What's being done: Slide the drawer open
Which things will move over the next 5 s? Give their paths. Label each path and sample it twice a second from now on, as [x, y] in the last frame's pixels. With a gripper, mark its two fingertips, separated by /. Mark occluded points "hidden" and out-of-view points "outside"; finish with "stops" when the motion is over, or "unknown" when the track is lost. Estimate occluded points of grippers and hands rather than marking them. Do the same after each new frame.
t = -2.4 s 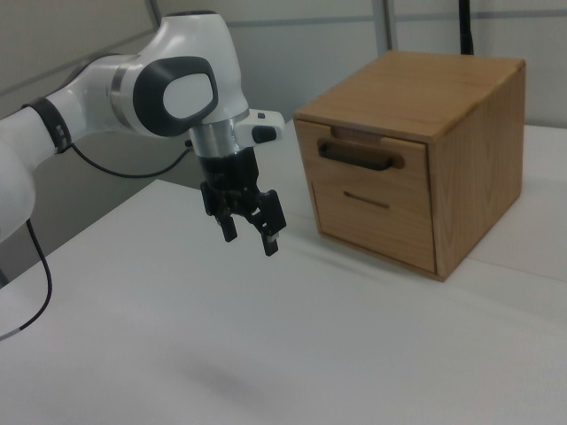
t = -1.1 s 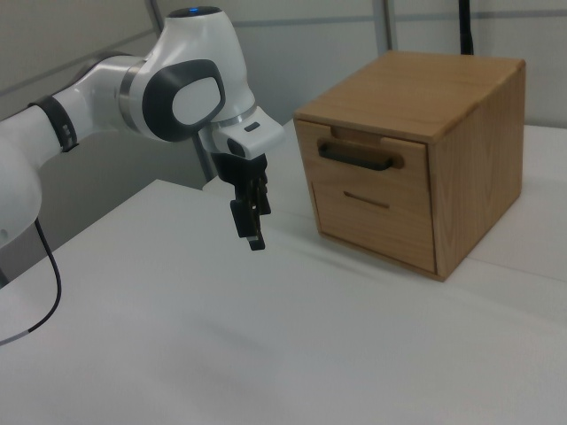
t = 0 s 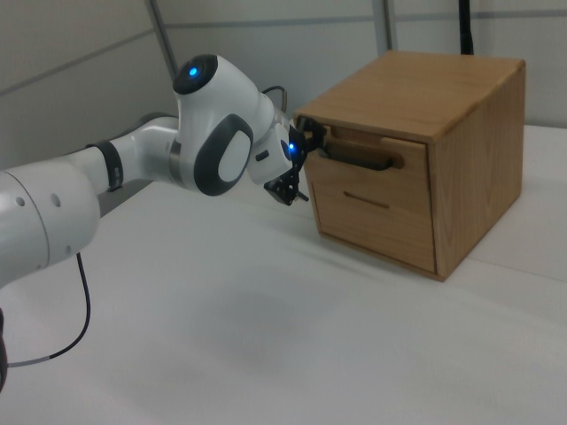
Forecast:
wooden drawer with black handle: [395, 136] [395, 136] [395, 136] [394, 137] [390, 141] [380, 149] [371, 157] [365, 162] [365, 162] [365, 162] [360, 167]
gripper: [309, 199]/[329, 157] [335, 185]/[348, 141] [353, 169]/[359, 141] [357, 166]/[358, 158] [350, 171]/[352, 163] [334, 184]/[336, 176] [309, 198]/[313, 191] [305, 201]/[308, 194] [313, 207]/[320, 186] [316, 212]/[324, 185] [321, 202]/[324, 194]

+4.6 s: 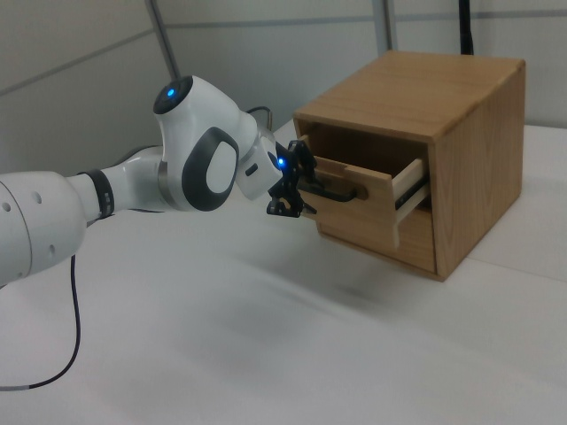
wooden drawer with black handle: [365, 162] [359, 168] [353, 174] [337, 186] [321, 199] stops
gripper: [317, 213]/[324, 190] [321, 202]/[324, 194] [307, 214]/[310, 207] [289, 227]/[292, 219] [270, 246]/[275, 239] [242, 245]/[257, 227] [213, 259]/[243, 224] [213, 248]/[219, 217] [224, 247]/[205, 229] [229, 263]/[194, 245] [234, 266]/[196, 249]

